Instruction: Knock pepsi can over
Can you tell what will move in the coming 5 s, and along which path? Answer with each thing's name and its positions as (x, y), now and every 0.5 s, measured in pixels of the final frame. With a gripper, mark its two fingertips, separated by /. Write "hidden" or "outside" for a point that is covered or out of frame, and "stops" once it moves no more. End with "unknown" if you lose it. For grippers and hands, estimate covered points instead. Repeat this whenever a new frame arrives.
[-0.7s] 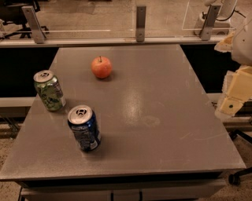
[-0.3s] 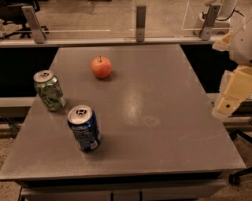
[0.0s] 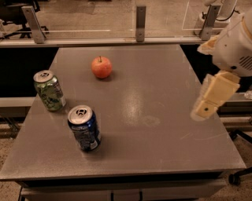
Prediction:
blue pepsi can: (84, 128) (84, 128) (84, 128) (84, 128) (84, 128) (84, 128) (84, 128) (84, 128) (84, 128) (83, 126) (80, 121)
robot gripper with yellow fingers: (195, 118)/(198, 49) (153, 111)/(161, 43) (138, 110)/(146, 45) (131, 120)/(136, 59) (113, 146)/(113, 87) (107, 148)/(104, 85) (100, 151)/(100, 87) (95, 154)/(96, 92) (90, 157)/(93, 96) (83, 147)/(87, 103) (80, 137)/(83, 110)

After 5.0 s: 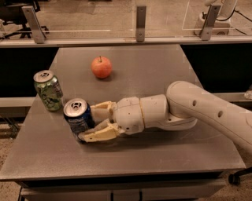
blue pepsi can: (80, 121) (78, 113) (75, 106) (77, 88) (84, 93) (90, 103) (96, 113) (103, 123) (104, 129) (104, 130) (105, 128)
robot gripper with yellow fingers: (80, 137)/(83, 110) (79, 130)/(81, 104) (78, 122)/(79, 98) (83, 105)/(82, 81) (91, 110)/(89, 86) (97, 118)/(94, 94) (102, 126)/(101, 104) (108, 135)/(108, 114) (109, 140)/(110, 118) (108, 144)/(110, 113) (107, 152)/(111, 99)

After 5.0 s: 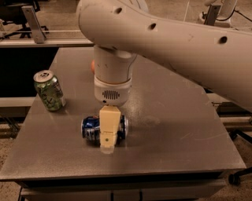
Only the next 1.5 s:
robot gripper with yellow fingers: (107, 152)/(111, 99) (123, 135)/(120, 83) (139, 119)/(130, 67) (150, 108)/(137, 56)

